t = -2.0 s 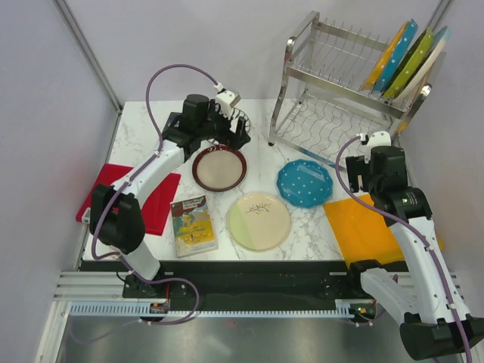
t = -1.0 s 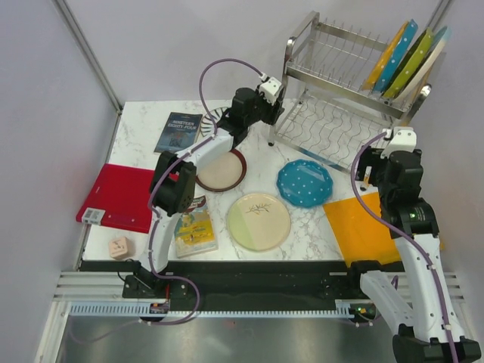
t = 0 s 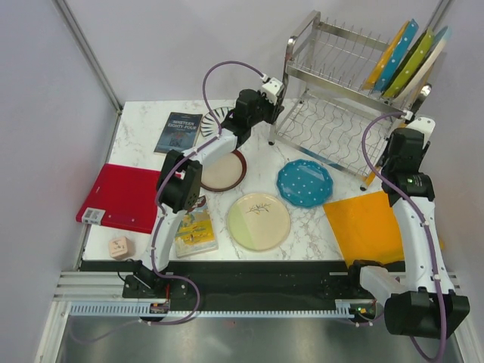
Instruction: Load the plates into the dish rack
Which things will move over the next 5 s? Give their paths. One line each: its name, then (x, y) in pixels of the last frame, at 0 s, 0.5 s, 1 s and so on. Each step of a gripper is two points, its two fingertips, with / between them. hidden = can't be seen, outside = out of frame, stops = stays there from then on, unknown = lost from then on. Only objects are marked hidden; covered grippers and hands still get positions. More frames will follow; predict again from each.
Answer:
metal two-tier dish rack: (350, 101) (349, 101) (348, 103) (347, 103) (347, 103) (349, 101) (351, 98) (354, 93) (357, 85) stops
robot's left gripper: (280, 105)/(284, 108) (279, 108)/(283, 111) (276, 112)/(281, 114) (275, 114)/(279, 116) (275, 114)/(279, 117) (276, 115)/(280, 117) (278, 116)/(282, 118) (283, 118)/(287, 121) (289, 113)/(294, 115) (287, 107)/(301, 117) (272, 122)/(288, 136)
robot's right gripper: (393, 156)/(409, 161) (414, 152)/(416, 153) (403, 145)/(417, 149) (382, 150)/(401, 157) (390, 152)/(390, 152) (389, 146)/(402, 152) (389, 143)/(398, 146) (397, 132)/(398, 132) (402, 118)/(404, 119) (405, 113)/(408, 114) (393, 124)/(413, 129)

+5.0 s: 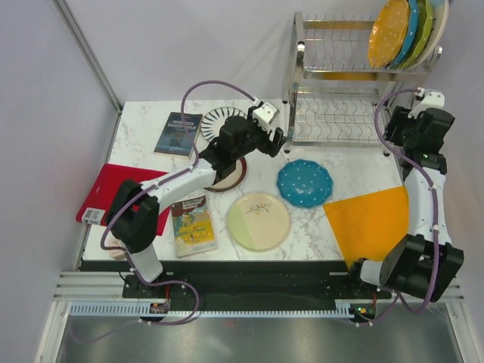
blue polka-dot plate: (305, 183) (305, 183) (305, 183) (305, 190) (306, 189) (308, 186) (324, 173) (362, 117) (405, 39) (393, 26) (383, 21)
robot's left gripper: (271, 126)/(287, 139) (272, 175)/(282, 178) (276, 179)/(284, 180) (283, 180)/(283, 180) (284, 177)/(284, 177) (282, 175)/(288, 175) (241, 143)/(252, 143) (238, 144)/(252, 145) (230, 155)/(245, 156) stops
robot's right gripper: (385, 127)/(405, 131) (332, 179)/(341, 184) (328, 185)/(336, 190) (320, 182)/(326, 187) (320, 184)/(324, 187) (321, 186)/(322, 187) (340, 163)/(343, 162) (391, 110)/(399, 108) (429, 47)/(437, 49) (409, 27)/(418, 29) (398, 10)/(407, 9)

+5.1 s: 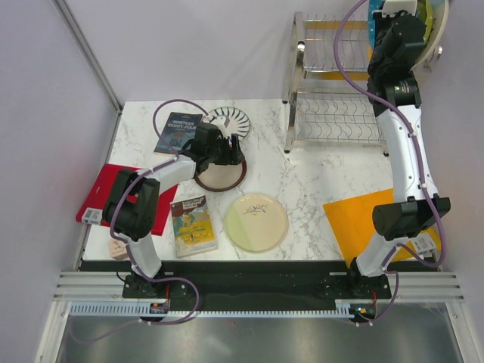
blue polka-dot plate: (380, 20) (377, 17) (376, 21) (372, 27) (374, 29) (376, 31) (378, 33) stops
cream and green plate with twig motif: (256, 222) (256, 222) (256, 222) (256, 222) (256, 222) (256, 222) (256, 222) (256, 222) (256, 222) (261, 223) (267, 219)
robot's left gripper: (228, 156)/(244, 157) (230, 157)/(245, 157) (231, 155)/(246, 156) (231, 156)/(246, 157) (231, 157)/(246, 157) (231, 157)/(246, 157) (231, 157)/(246, 157) (224, 159)/(240, 160) (219, 210)/(232, 209) (232, 216)/(235, 215) (238, 213)/(238, 213)
robot's right gripper: (398, 12)/(407, 11) (394, 16)/(403, 15) (398, 18)/(407, 18) (386, 26)/(393, 25) (387, 27)/(395, 26) (389, 30)/(396, 31) (390, 18)/(411, 19) (384, 34)/(420, 32) (292, 191)/(309, 188) (282, 214)/(294, 218) (284, 210)/(291, 220)

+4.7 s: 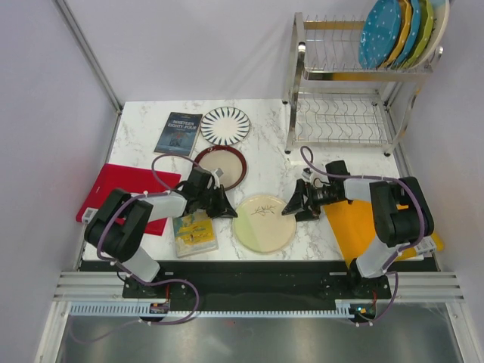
cream and green plate with twig motif: (264, 223) (269, 216) (269, 210) (287, 132) (342, 25) (375, 20) (382, 20) (376, 23) (368, 26) (366, 29) (367, 31)
robot's left gripper: (236, 215)/(236, 215) (241, 209)/(241, 209) (239, 204)/(246, 201) (208, 143)/(223, 147) (211, 140)/(226, 142) (214, 142)/(228, 143) (217, 148)/(231, 149) (217, 150)/(231, 151) (217, 151)/(231, 152) (208, 151)/(222, 150) (205, 159)/(219, 158)
robot's right gripper: (282, 213)/(292, 220) (283, 211)/(288, 218) (286, 211)/(287, 212) (305, 137)/(308, 136) (351, 43)/(356, 41) (381, 23)/(387, 24) (389, 28)/(395, 29) (379, 33)/(384, 33) (368, 42)/(375, 42) (369, 19)/(394, 17) outside

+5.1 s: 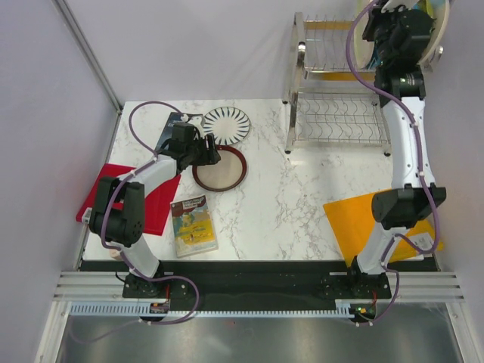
beige plate with dark red rim: (219, 168) (219, 168) (219, 168) (219, 168) (230, 172) (244, 178) (257, 203) stops
robot's left gripper: (205, 159)/(219, 158) (204, 161)/(219, 161) (194, 166)/(208, 164) (187, 166)/(201, 164) (199, 165)/(206, 164) (215, 175)/(216, 175) (234, 192)/(234, 192) (236, 189)/(236, 189) (236, 184)/(236, 184) stops
robot's right gripper: (372, 7)/(372, 7) (363, 15)/(363, 15) (300, 93)/(316, 85) (284, 172)/(300, 167) (278, 175)/(293, 174) (279, 181)/(293, 186) (281, 177)/(291, 185) (280, 183)/(288, 190) (276, 191)/(282, 199) (272, 193)/(278, 200) (272, 198)/(275, 201)

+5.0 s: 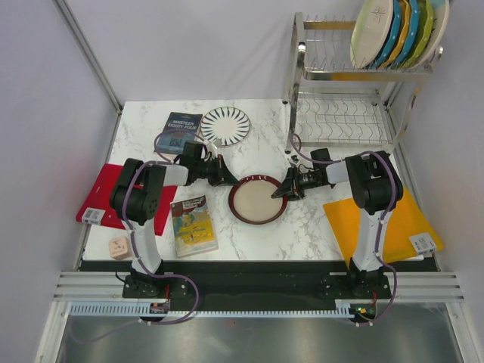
beige plate with dark red rim: (258, 200) (265, 192) (289, 138) (312, 39) (345, 9) (361, 13) (357, 20) (355, 25) (356, 29) (358, 32) (360, 33)
robot's left gripper: (239, 183)/(239, 183) (226, 172)/(232, 170) (204, 144)/(212, 142) (209, 148)/(217, 146) (213, 145)/(221, 144) (217, 143)/(224, 141) (217, 145)/(224, 143) (217, 145)/(224, 143) (218, 147)/(224, 144) (220, 131)/(225, 130) (224, 140)/(224, 140)
robot's right gripper: (273, 198)/(275, 201) (276, 192)/(279, 193) (302, 131)/(307, 128) (338, 38)/(346, 35) (362, 4)/(370, 3) (379, 7)/(388, 7) (372, 21)/(380, 20) (365, 30)/(372, 29) (361, 25)/(371, 25) (371, 7)/(394, 7) (326, 59)/(355, 47)

